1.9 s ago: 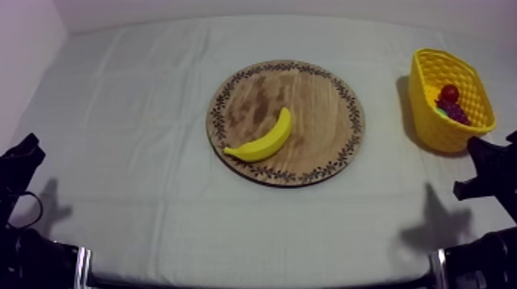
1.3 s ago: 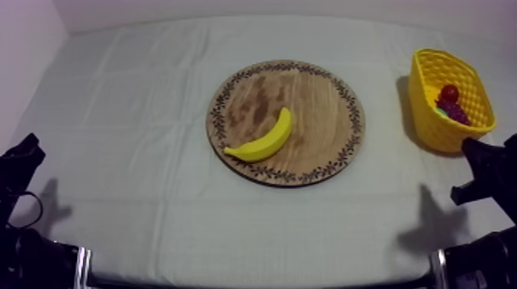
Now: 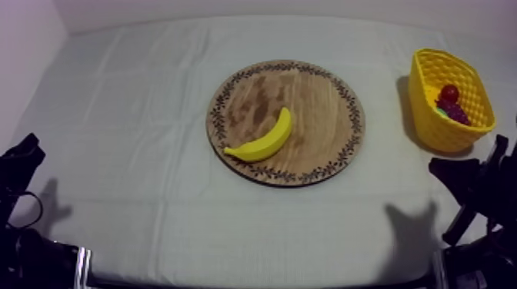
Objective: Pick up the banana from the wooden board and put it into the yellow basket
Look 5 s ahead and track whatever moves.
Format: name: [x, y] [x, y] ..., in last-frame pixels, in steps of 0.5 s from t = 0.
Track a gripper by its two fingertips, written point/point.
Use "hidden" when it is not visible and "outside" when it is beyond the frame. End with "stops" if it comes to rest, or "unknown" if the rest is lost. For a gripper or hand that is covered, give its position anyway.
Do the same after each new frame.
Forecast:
robot's right gripper: [434, 160]/[435, 159] [437, 129]/[437, 128] [418, 59]/[418, 59] [342, 22]/[342, 21] [298, 23]/[298, 23] [309, 9]/[309, 9] [302, 28]/[289, 6] [308, 59]/outside [298, 103]/[265, 42] [291, 130]/[264, 79] [287, 149]/[265, 103]

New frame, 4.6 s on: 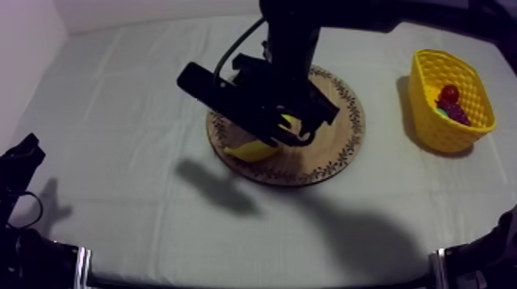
yellow banana: [265, 141] [265, 141] [265, 141] hidden [263, 119] [260, 69] [275, 33] [332, 9] [420, 9] [468, 30] [496, 45]
robot's right gripper: [292, 134]/[265, 86] [287, 151]/[266, 106] [286, 153]/[270, 116] [281, 148]/[274, 130] [281, 124]/[274, 105] [287, 65]/[277, 41] [299, 42]/[292, 16] [344, 13]/outside [405, 8]/outside [457, 23]/[470, 18] [485, 37]/[498, 35]

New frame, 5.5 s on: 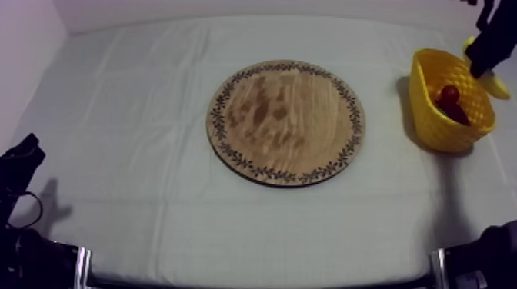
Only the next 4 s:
yellow banana: [485, 73] [466, 95] [452, 102] [445, 100] [441, 98] stops
robot's right gripper: [473, 66]/[486, 63] [448, 91]/[462, 88] [434, 93]/[465, 86] [437, 78]/[472, 70] [450, 58]/[482, 50] [463, 76]/[477, 69] [463, 115]/[464, 115] [456, 140]/[458, 139] [461, 146]/[462, 145]

